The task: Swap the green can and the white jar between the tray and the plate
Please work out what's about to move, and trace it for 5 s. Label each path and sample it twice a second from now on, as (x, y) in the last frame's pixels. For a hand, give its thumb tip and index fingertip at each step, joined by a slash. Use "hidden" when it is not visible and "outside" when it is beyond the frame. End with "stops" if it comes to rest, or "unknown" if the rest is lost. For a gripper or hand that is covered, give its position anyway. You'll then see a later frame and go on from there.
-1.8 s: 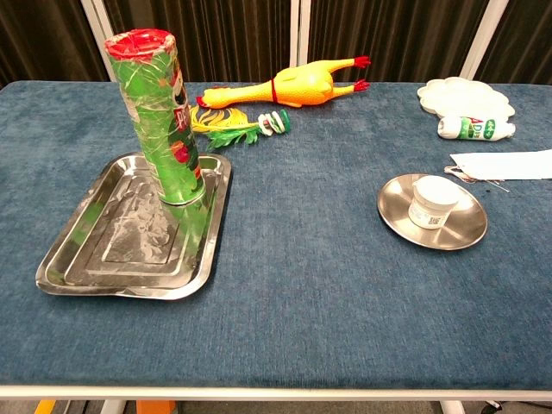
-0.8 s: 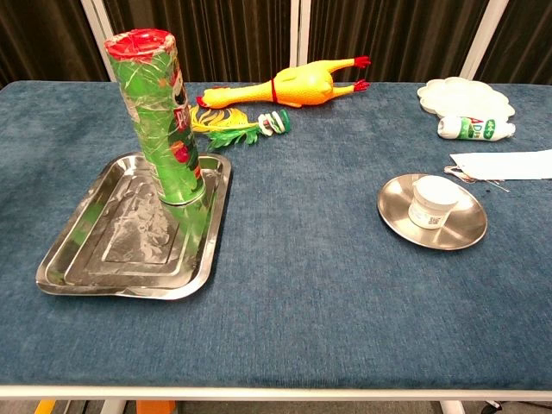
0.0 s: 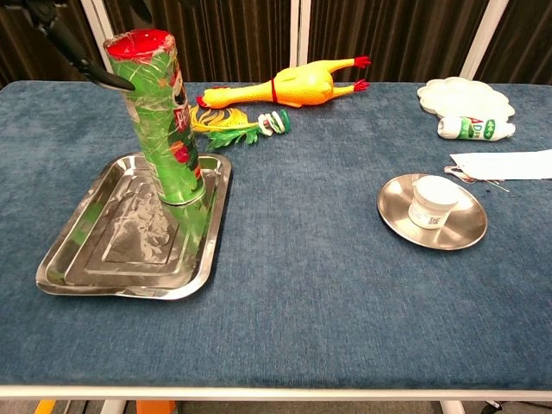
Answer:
green can with red lid: (161, 118) (160, 118) (185, 93) (275, 91) (284, 104) (289, 110) stops
left robot hand: (134, 88)/(187, 4) (139, 93)/(181, 42) (166, 65)/(204, 15) (265, 60)/(297, 11) (277, 76)/(308, 26) (280, 85)/(322, 33) (262, 77)/(311, 18) (133, 78)/(177, 16) outside outside outside
right robot hand: outside outside outside outside outside outside outside outside (540, 202)/(486, 111) (470, 216)/(416, 146) (454, 218)/(419, 177)

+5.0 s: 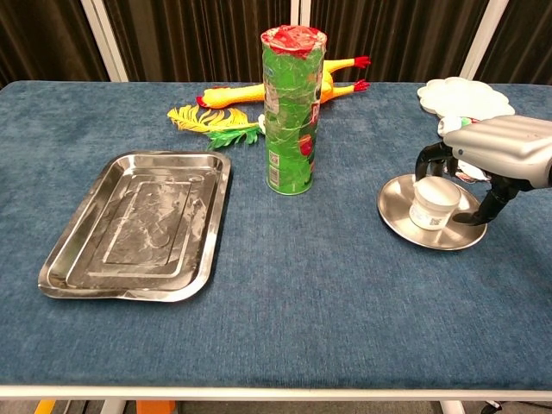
green can with red lid: (292, 110) (292, 110) (292, 110) (292, 110) (292, 110) (292, 110) (292, 110) (294, 109) (329, 87) (439, 69) (448, 106)
small white jar: (435, 203) (430, 199) (373, 175) (294, 227) (279, 245) stops
right robot hand: (454, 218)/(419, 179) (445, 212)/(415, 175) (390, 189)/(355, 148) (311, 240)/(274, 202) (307, 248)/(247, 188) (343, 144)/(294, 84) (358, 67)/(318, 0) (310, 82)/(277, 11) (338, 54)/(314, 16) (459, 35)/(436, 0) (467, 79)/(435, 32)

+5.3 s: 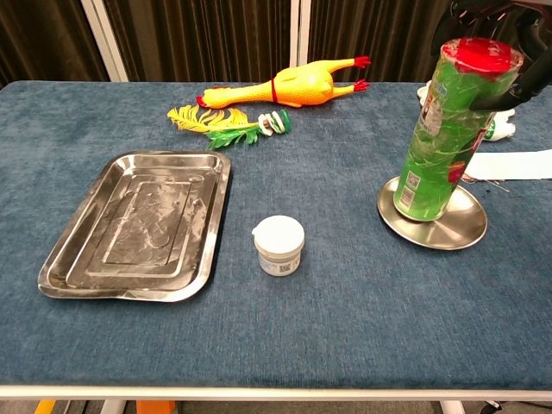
small white jar: (279, 245) (279, 245) (279, 245) (279, 245) (279, 245) (279, 245) (279, 245) (279, 245) (274, 243) (236, 195) (177, 190)
left robot hand: outside outside outside (119, 227)/(173, 135) (229, 255)/(306, 182) (243, 277)/(315, 224) (258, 278)/(314, 243) (269, 267)/(309, 247) (270, 267)/(304, 248) (235, 217)/(263, 197) (173, 205)/(213, 172)
right robot hand: (472, 105)/(435, 52) (480, 126)/(425, 39) outside outside outside outside outside outside outside outside outside

